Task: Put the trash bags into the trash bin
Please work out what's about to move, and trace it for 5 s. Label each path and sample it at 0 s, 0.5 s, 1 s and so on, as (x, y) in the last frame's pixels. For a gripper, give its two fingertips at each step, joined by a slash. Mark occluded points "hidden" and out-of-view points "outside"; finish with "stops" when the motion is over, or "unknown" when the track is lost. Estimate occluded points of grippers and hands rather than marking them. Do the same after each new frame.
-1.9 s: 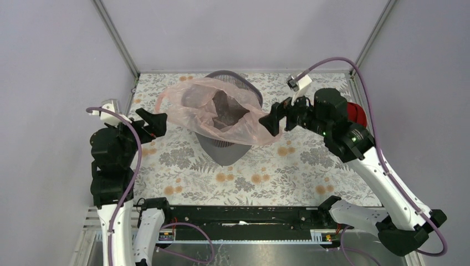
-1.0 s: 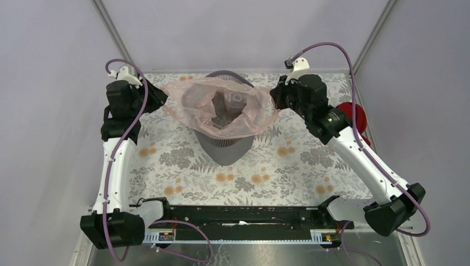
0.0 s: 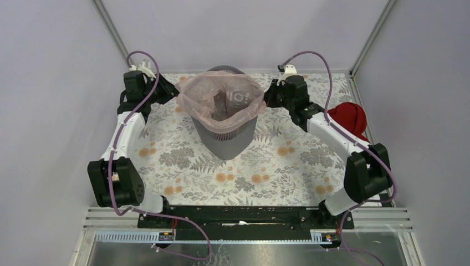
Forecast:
robot's left gripper: (179, 91)/(181, 89) (180, 80)/(185, 76) (189, 91)/(192, 87) (191, 84)/(194, 80) (192, 100)/(194, 96) (191, 107)/(195, 102) (164, 108)/(179, 96) (159, 103)/(174, 91) (167, 108)/(181, 99) (170, 108)/(183, 99) (184, 119)/(196, 110)
robot's right gripper: (263, 96)/(263, 96) (254, 105)/(254, 105) (257, 85)/(257, 85) (252, 105)/(252, 105) (251, 88)/(251, 88) (253, 109)/(253, 109) (270, 86)/(286, 89) (230, 72)/(243, 66) (223, 103)/(226, 100) (221, 123)/(223, 120) (223, 136)/(225, 134)

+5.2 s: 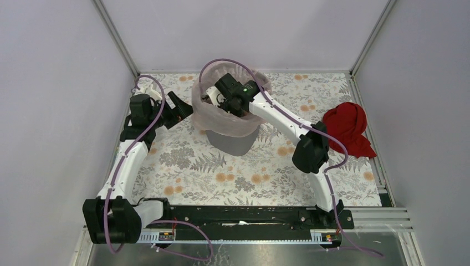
robot's left gripper: (184, 117)/(196, 109) (184, 123)/(196, 114) (187, 127)/(198, 118) (186, 128)/(198, 119) (188, 128)/(199, 120) (188, 128)/(199, 120) (188, 128)/(200, 120) (176, 126)/(191, 117) (160, 77)/(179, 74) (123, 68)/(152, 81) (136, 73)/(162, 80)
robot's right gripper: (224, 131)/(227, 128) (224, 134)/(227, 131) (214, 138)/(222, 131) (215, 124)/(228, 116) (227, 110)/(246, 101) (225, 123)/(242, 114) (215, 121)/(232, 113) (221, 108)/(240, 99) (252, 99)/(274, 89) (313, 98)/(338, 86) (266, 132)/(287, 124)

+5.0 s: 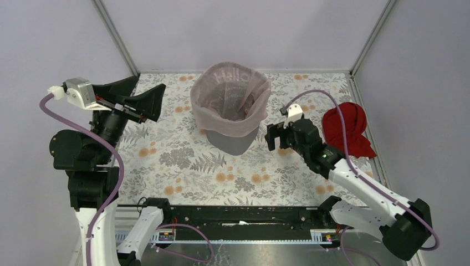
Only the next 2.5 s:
pink translucent trash bag: (230, 99) (217, 92) (188, 82) (157, 73) (151, 71) (151, 71)
gray trash bin: (231, 108) (217, 101) (190, 91) (160, 83) (154, 82) (154, 82)
robot's left gripper: (138, 74)/(163, 81) (148, 79)/(171, 87) (144, 83)/(168, 90) (144, 84)/(169, 90) (151, 85)/(173, 89) (158, 77)/(178, 79)
robot's right gripper: (266, 136)/(285, 128) (248, 135)/(261, 125) (209, 117)/(218, 105) (174, 105)/(187, 95) (223, 122)/(241, 114) (302, 87)/(329, 78)

